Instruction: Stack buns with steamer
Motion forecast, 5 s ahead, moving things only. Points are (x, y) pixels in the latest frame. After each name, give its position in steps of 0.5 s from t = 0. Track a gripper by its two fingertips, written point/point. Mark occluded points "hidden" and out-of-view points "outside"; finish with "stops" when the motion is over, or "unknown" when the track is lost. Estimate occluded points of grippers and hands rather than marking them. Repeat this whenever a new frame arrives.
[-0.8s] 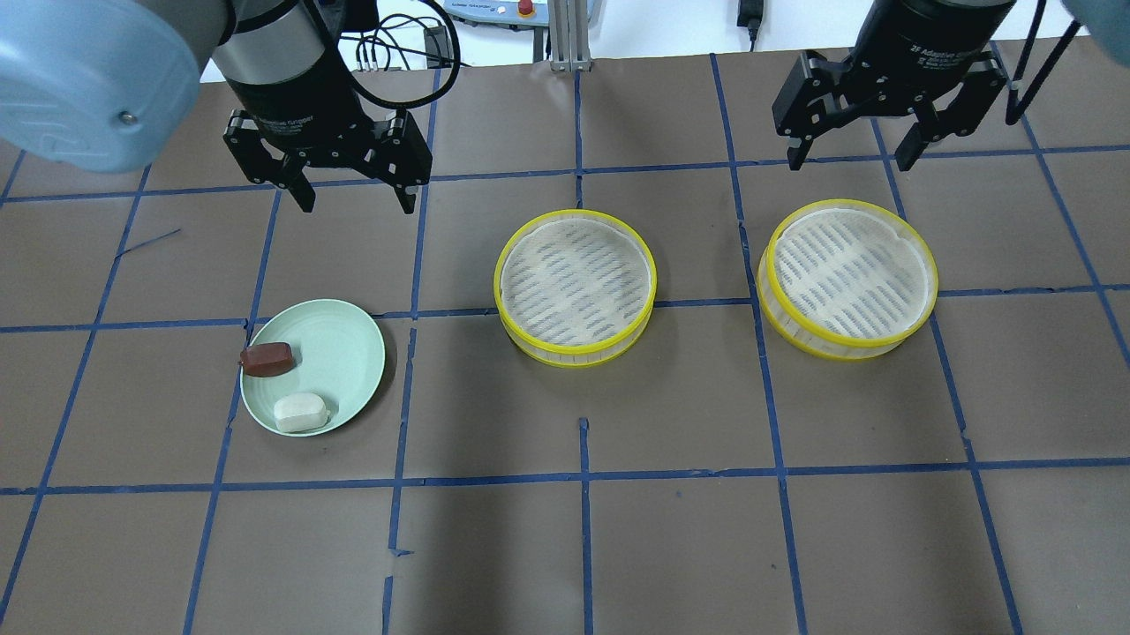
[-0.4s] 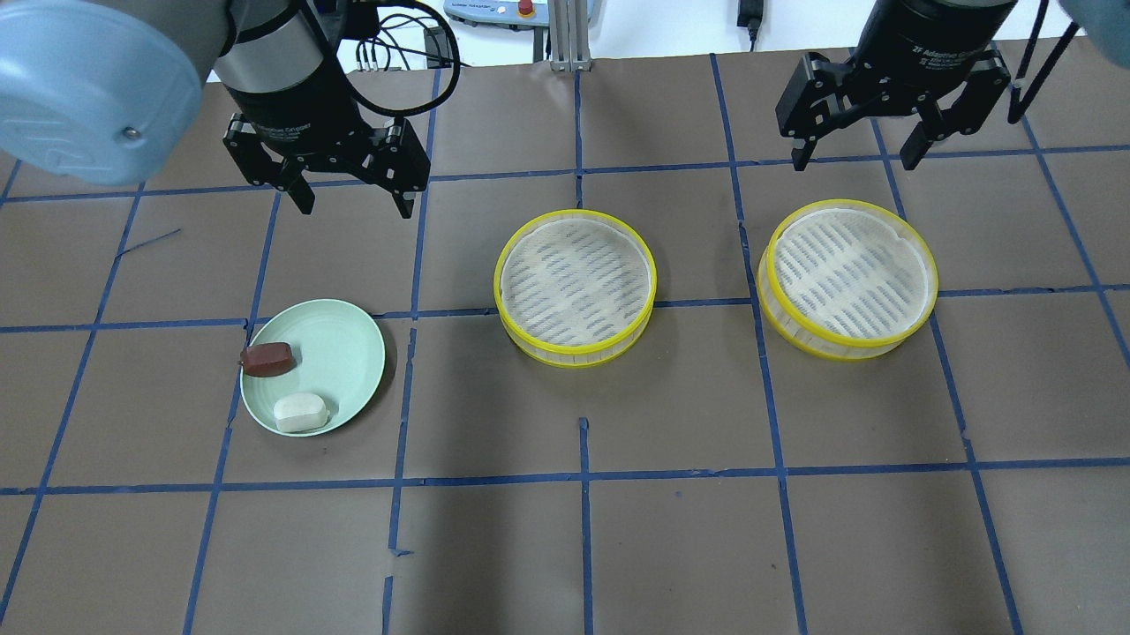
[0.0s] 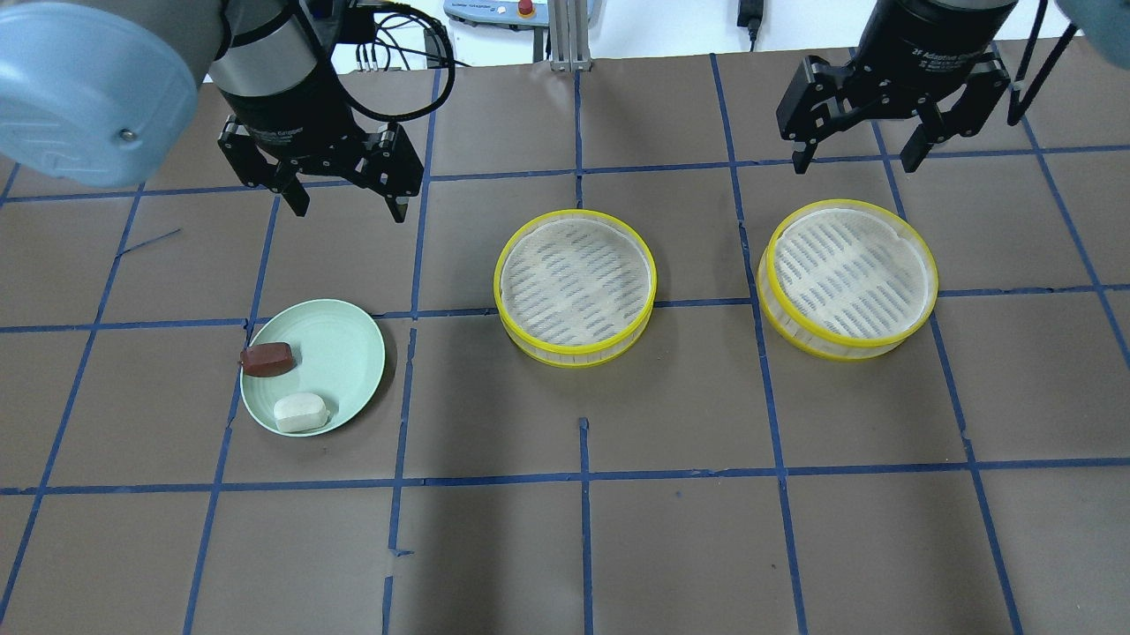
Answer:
white bun: (300, 413) (300, 413) (300, 413) (300, 413) (295, 416) (314, 390) (395, 341) (486, 289) (560, 285) (580, 300) (597, 307)
yellow-rimmed steamer tray: (847, 279) (847, 279) (847, 279) (847, 279) (847, 279) (850, 279) (857, 263) (860, 243) (828, 225) (734, 226) (639, 228)
robot's left gripper: (294, 225)/(380, 231) (259, 306)/(327, 312) (281, 369)/(340, 373) (284, 383)/(336, 388) (278, 407)/(311, 412) (313, 392)/(317, 392) (375, 338)/(378, 337) (513, 262)/(515, 259) (537, 253)/(548, 233) (462, 269)/(508, 222) (309, 284)/(375, 278)
robot's right gripper: (804, 169)/(902, 167) (867, 174)/(955, 170) (908, 197)/(983, 194) (907, 237)/(975, 236) (890, 265)/(951, 264) (915, 276)/(940, 276) (937, 259)/(944, 259) (940, 234)/(947, 234) (903, 223)/(910, 223) (854, 219)/(861, 220) (728, 239)/(734, 240)

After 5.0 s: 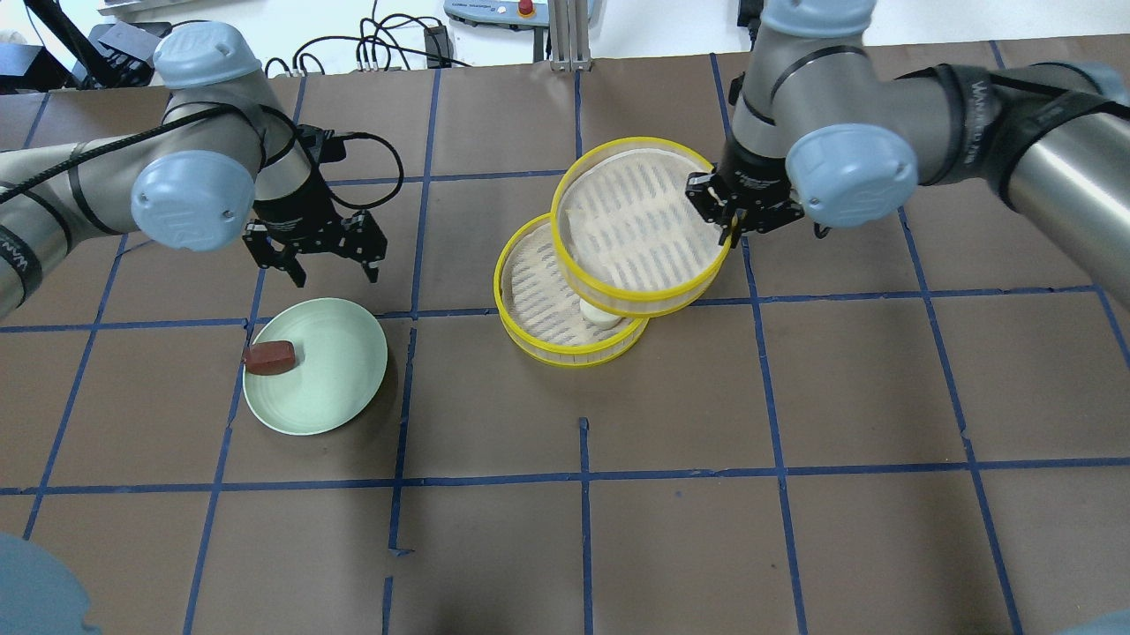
brown bun: (268, 358) (268, 358) (268, 358) (272, 363) (306, 359) (414, 312) (489, 278) (548, 253) (593, 233) stops
yellow-rimmed steamer tray: (639, 228) (604, 246) (571, 264) stops
robot's left gripper: (309, 284)/(375, 278) (229, 309)/(292, 330) (247, 336)/(298, 360) (262, 350)/(295, 366) (303, 354)/(308, 355) (404, 307)/(408, 304) (523, 232)/(526, 226) (531, 233)/(549, 185) (491, 228)/(522, 161) (370, 218)/(435, 186) (290, 205)/(378, 194)
robot's right gripper: (728, 239)/(734, 240) (653, 278)/(660, 280) (652, 280)/(659, 282) (646, 279)/(672, 284) (706, 221)/(783, 228) (789, 168)/(887, 167) (778, 184)/(879, 178) stops

